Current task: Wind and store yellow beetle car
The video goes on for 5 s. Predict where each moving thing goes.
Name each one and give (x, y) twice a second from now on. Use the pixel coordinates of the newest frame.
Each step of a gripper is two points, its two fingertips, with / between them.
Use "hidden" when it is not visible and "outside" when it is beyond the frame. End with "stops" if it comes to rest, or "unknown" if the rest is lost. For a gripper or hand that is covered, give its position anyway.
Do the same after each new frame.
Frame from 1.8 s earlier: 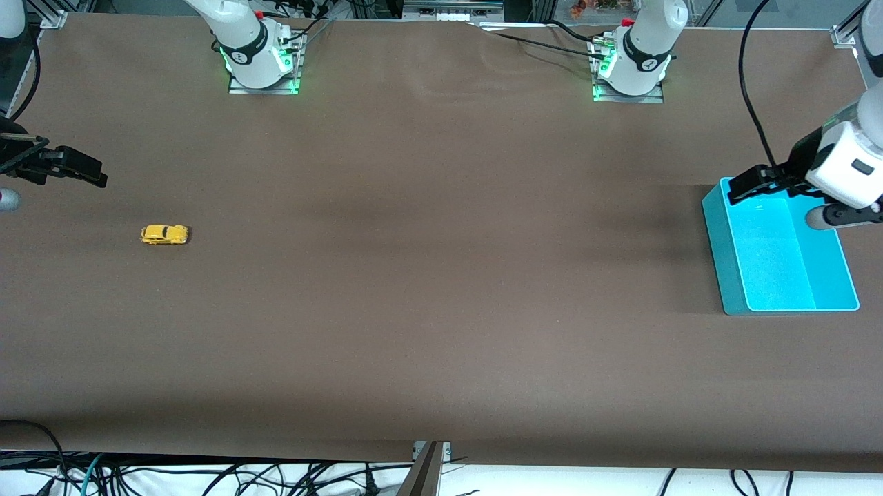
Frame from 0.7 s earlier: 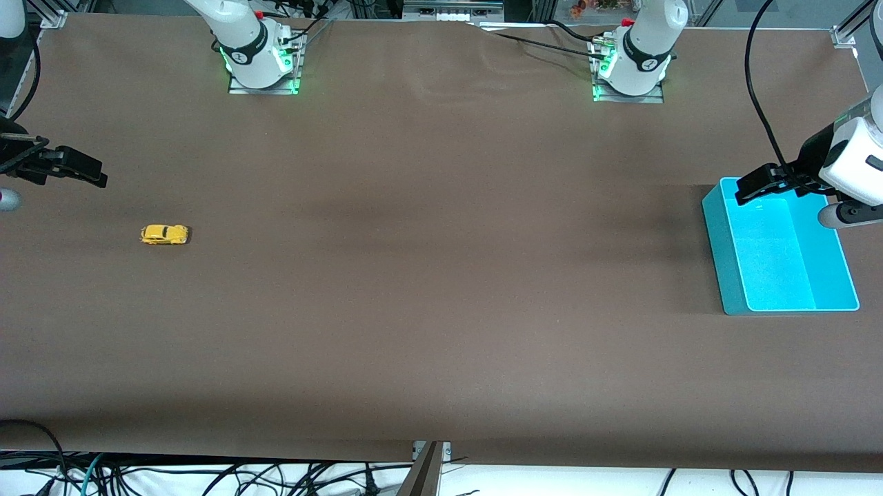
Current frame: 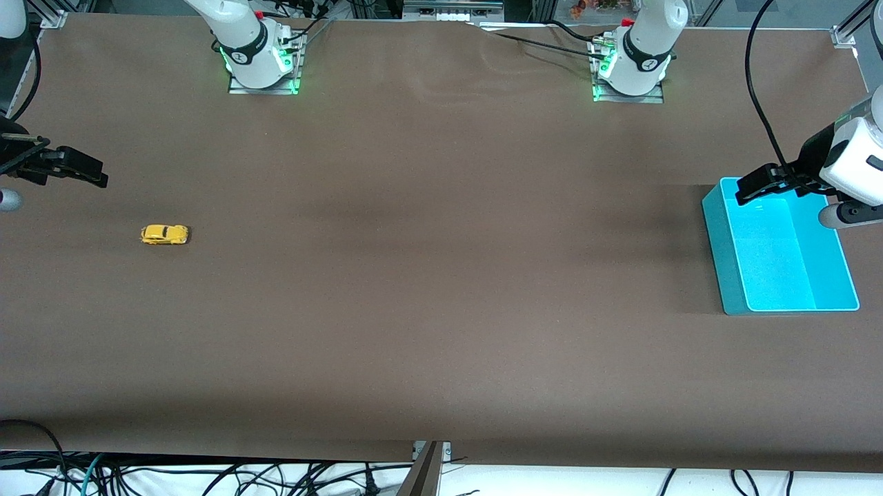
robot's right gripper: (46, 180)/(101, 182) (56, 181)/(111, 182) (57, 183)/(111, 184) (61, 187)/(116, 186) (77, 216)/(125, 195) (112, 246)/(142, 211) (127, 255)/(146, 217) (133, 256)/(146, 220) (140, 250)/(151, 216) (147, 251)/(155, 216) (151, 251)/(157, 217)

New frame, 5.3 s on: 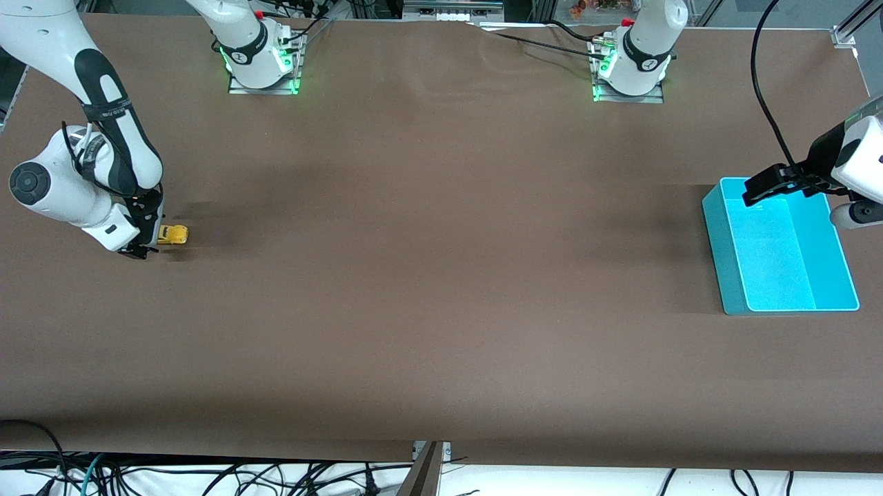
yellow beetle toy car: (164, 234) (164, 234) (164, 235) (165, 236) (162, 237) (155, 236) (149, 233) (149, 233) (148, 233) (142, 232) (137, 231)
robot's right gripper: (155, 251)/(161, 219) (158, 248)/(163, 225) (159, 247)/(163, 228) (160, 247)/(164, 229) (159, 246)/(163, 228) (149, 244)/(154, 227) (142, 242)/(146, 225) (137, 242)/(141, 224) (136, 241)/(140, 225) (131, 240)/(135, 224) (126, 239)/(129, 223)

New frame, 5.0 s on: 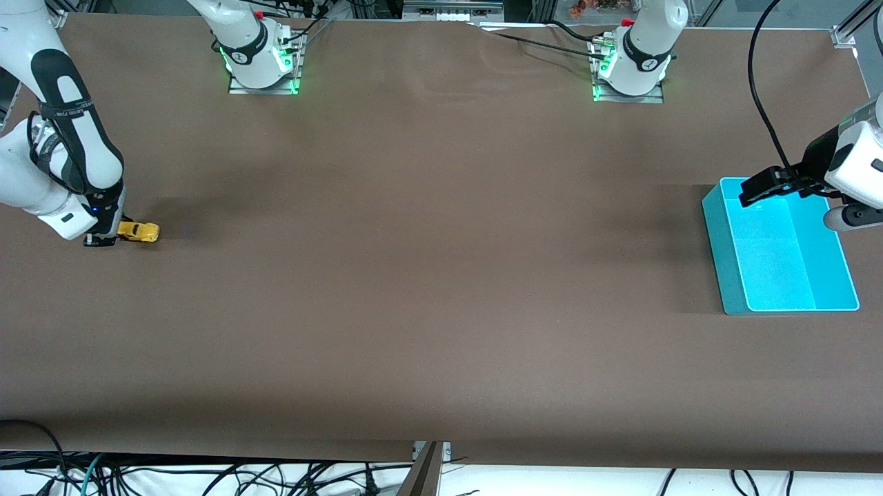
yellow beetle toy car: (137, 231) (128, 230) (124, 230) (120, 230) (141, 232) (233, 238) (349, 246) (408, 249) (420, 249) stops
robot's left gripper: (744, 201)/(798, 192) (744, 201)/(798, 192) (744, 201)/(798, 192) (744, 201)/(798, 192) (744, 201)/(798, 192) (744, 201)/(798, 192) (744, 201)/(798, 192) (744, 201)/(798, 192) (744, 201)/(798, 192) (736, 201)/(789, 194) (697, 188)/(750, 199)
robot's right gripper: (125, 239)/(129, 223) (116, 239)/(120, 223) (108, 238)/(112, 222) (103, 238)/(107, 222) (95, 252)/(103, 219) (80, 266)/(87, 229) (72, 281)/(84, 241) (76, 282)/(101, 240) (107, 258)/(144, 224) (108, 227)/(159, 211) (115, 203)/(168, 197)

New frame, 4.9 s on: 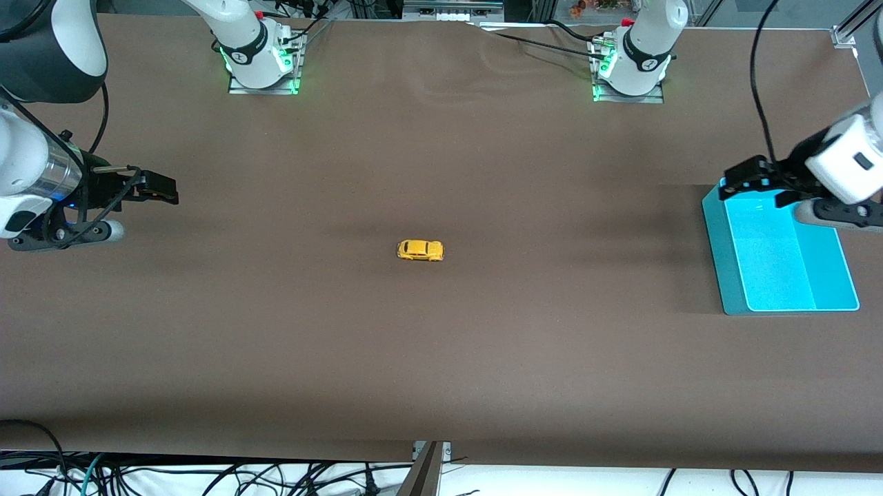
yellow beetle toy car: (421, 249) (421, 249) (421, 249) (421, 249) (421, 249) (421, 249) (421, 249) (421, 252) (422, 257) (468, 261) (596, 254)
robot's left gripper: (722, 194)/(774, 201) (606, 170)/(656, 192) (453, 178)/(486, 209) (419, 211)/(437, 242) (411, 225)/(422, 254) (416, 235)/(422, 265) (418, 238)/(425, 266) (419, 239)/(425, 264) (420, 245)/(423, 260) (451, 256)/(459, 272) (611, 241)/(624, 260)
robot's right gripper: (119, 205)/(171, 198) (66, 190)/(123, 187) (69, 186)/(124, 185) (69, 185)/(124, 185) (65, 184)/(120, 185) stops

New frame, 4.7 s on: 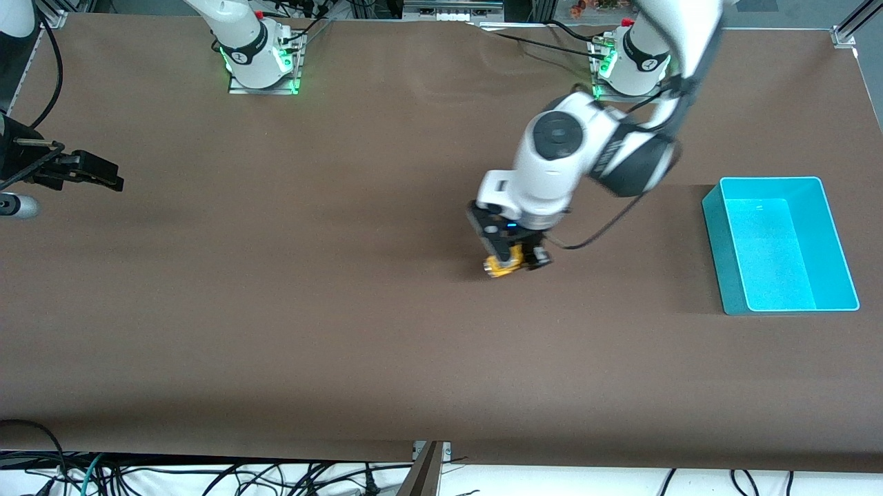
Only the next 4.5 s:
yellow beetle toy car: (508, 262) (674, 247) (741, 225) (766, 206) (751, 197) (745, 198) (744, 201) stops
robot's left gripper: (511, 248)/(522, 265) (698, 233)/(712, 251) (753, 215)/(759, 233) (777, 197)/(779, 214) (759, 189)/(760, 206) (747, 196)/(749, 213) (746, 196)/(750, 219) (789, 203)/(797, 242) (772, 203)/(801, 241) (731, 174)/(782, 196)

